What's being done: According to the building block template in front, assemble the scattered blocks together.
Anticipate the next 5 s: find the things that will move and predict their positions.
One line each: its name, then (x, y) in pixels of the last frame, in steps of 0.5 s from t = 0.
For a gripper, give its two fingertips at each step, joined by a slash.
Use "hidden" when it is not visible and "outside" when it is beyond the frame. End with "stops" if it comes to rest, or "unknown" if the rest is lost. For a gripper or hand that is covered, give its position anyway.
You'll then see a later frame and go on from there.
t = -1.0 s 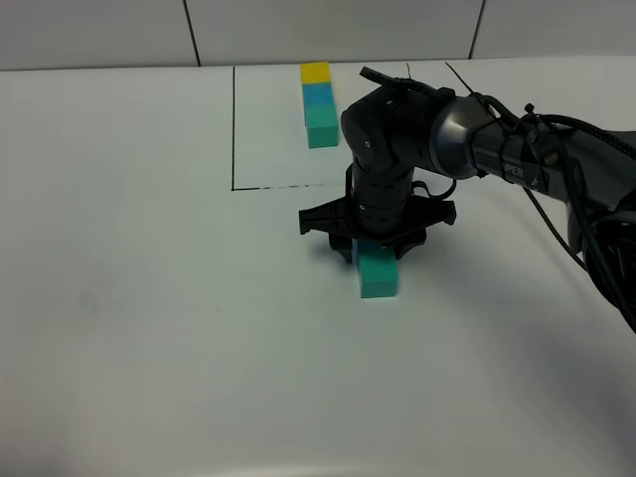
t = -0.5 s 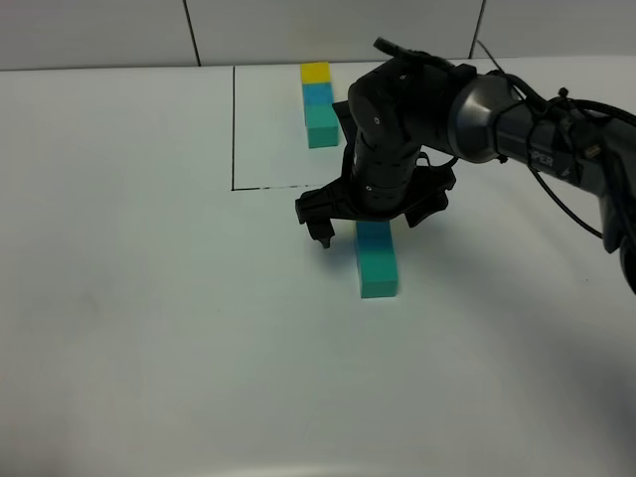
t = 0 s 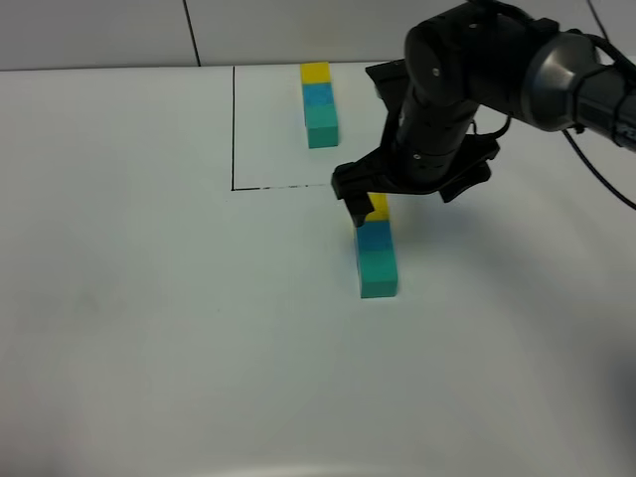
black robot gripper: (359, 226)/(446, 202) (469, 186)/(555, 159) (518, 188)/(604, 159) (614, 234)/(634, 205) outside outside outside outside outside outside outside

